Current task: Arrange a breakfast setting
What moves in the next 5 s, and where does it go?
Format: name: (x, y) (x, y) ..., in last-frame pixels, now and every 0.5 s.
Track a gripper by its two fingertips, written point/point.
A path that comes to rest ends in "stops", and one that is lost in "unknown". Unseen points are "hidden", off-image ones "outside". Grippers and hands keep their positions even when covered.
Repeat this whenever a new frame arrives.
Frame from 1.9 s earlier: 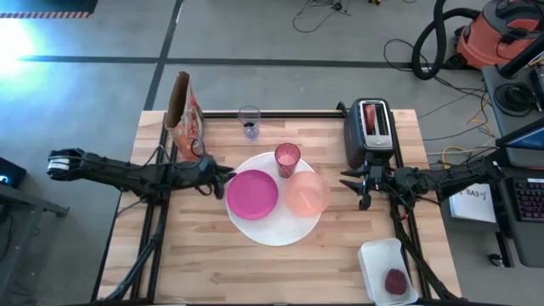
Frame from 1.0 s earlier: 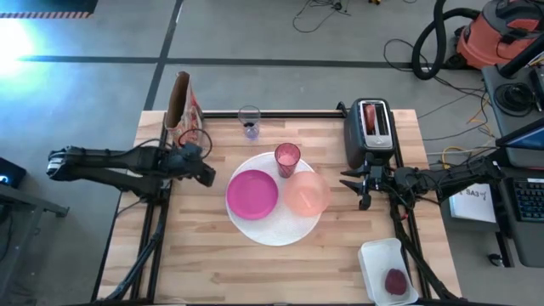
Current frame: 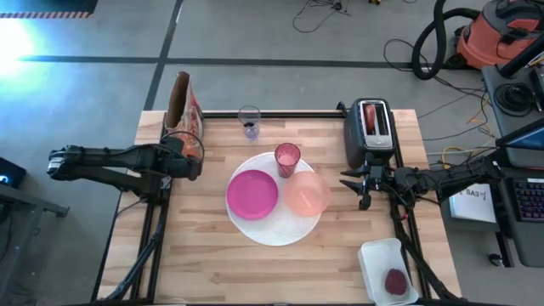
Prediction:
orange cereal bag: (185, 119) (185, 119) (185, 119) (185, 119) (185, 119) (185, 119) (188, 121) (194, 125) (200, 129) (213, 143) (234, 165)
robot's left gripper: (179, 154)/(192, 158) (175, 148)/(192, 151) (173, 140)/(191, 143) (172, 135)/(190, 136) (174, 133)/(190, 133) (179, 132)/(187, 132) (184, 133)/(184, 133) (186, 129)/(186, 129) (192, 127)/(192, 127) (203, 142)/(203, 142) (224, 161)/(224, 161)

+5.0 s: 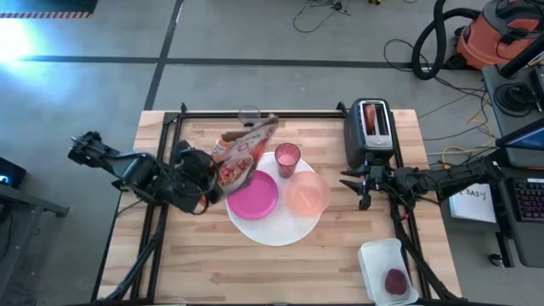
orange cereal bag: (234, 165) (252, 198) (250, 208) (249, 218) (254, 212) (258, 206) (257, 205) (256, 205) (255, 213) (257, 221) (266, 223)
robot's left gripper: (224, 161)/(224, 161) (240, 192)/(240, 192) (248, 207)/(248, 207) (249, 214)/(249, 214) (253, 206)/(253, 206) (258, 201)/(258, 201) (256, 198)/(256, 198) (256, 198)/(256, 198) (256, 208)/(256, 208) (256, 209)/(256, 209) (263, 201)/(263, 201)

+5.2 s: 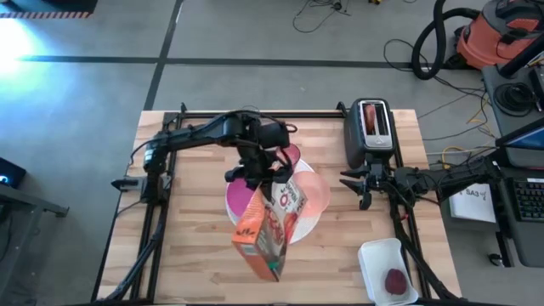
orange cereal bag: (269, 224) (274, 219) (278, 215) (282, 213) (285, 212) (289, 211) (292, 210) (297, 209) (301, 208) (301, 209) (292, 213)
robot's left gripper: (269, 201)/(269, 201) (274, 194)/(274, 194) (275, 185)/(275, 185) (277, 183)/(277, 183) (279, 182)/(279, 182) (283, 182)/(283, 182) (283, 180)/(283, 180) (286, 180)/(286, 180) (286, 179)/(286, 179) (289, 180)/(289, 180) (285, 183)/(285, 183)

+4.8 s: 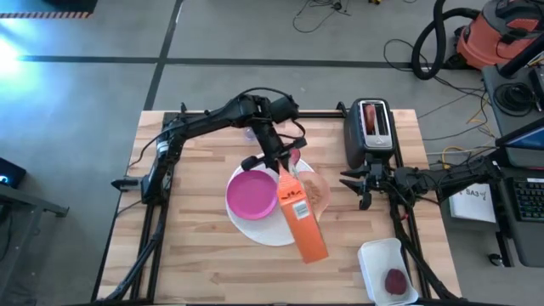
orange cereal bag: (300, 212) (281, 215) (268, 216) (264, 208) (259, 198) (235, 182) (217, 161) (206, 144) (194, 132) (188, 126) (186, 123)
robot's left gripper: (288, 181)/(288, 181) (278, 189)/(278, 189) (269, 195)/(269, 195) (261, 198)/(261, 198) (250, 193)/(250, 193) (230, 185)/(230, 185) (209, 162)/(209, 162) (194, 141)/(194, 141) (187, 139)/(187, 139) (184, 136)/(184, 136) (180, 133)/(180, 133)

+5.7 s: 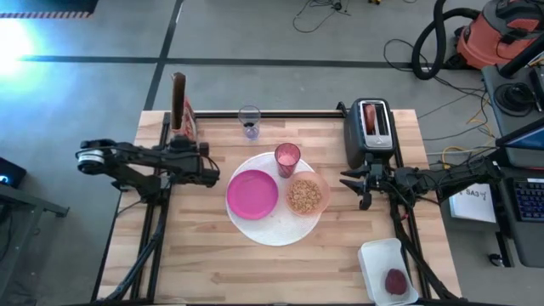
robot's left gripper: (177, 135)/(185, 134) (173, 136)/(182, 136) (170, 129)/(179, 129) (166, 117)/(176, 117) (166, 113)/(176, 114) (191, 129)/(200, 134) (209, 161)/(216, 168) (216, 168)/(222, 175) (217, 173)/(222, 179) (217, 174)/(219, 180) (222, 173)/(224, 179)

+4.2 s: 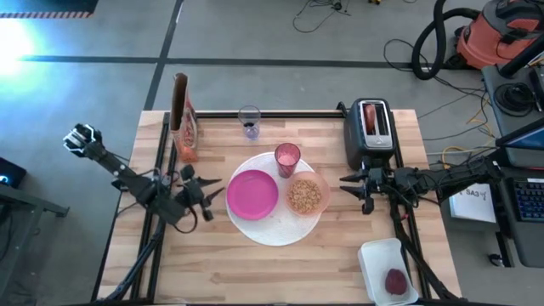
robot's left gripper: (223, 181)/(226, 187) (218, 174)/(220, 180) (223, 170)/(225, 176) (223, 166)/(224, 172) (223, 164)/(224, 168) (223, 165)/(225, 169) stops
robot's right gripper: (340, 186)/(340, 180) (340, 184)/(340, 178) (340, 184)/(340, 178) (340, 184)/(340, 178) (342, 178)/(342, 172) (343, 177)/(343, 171) (347, 169)/(347, 164) (362, 137)/(365, 134) (366, 134)/(374, 132) (365, 130)/(374, 129) (370, 120)/(380, 118)

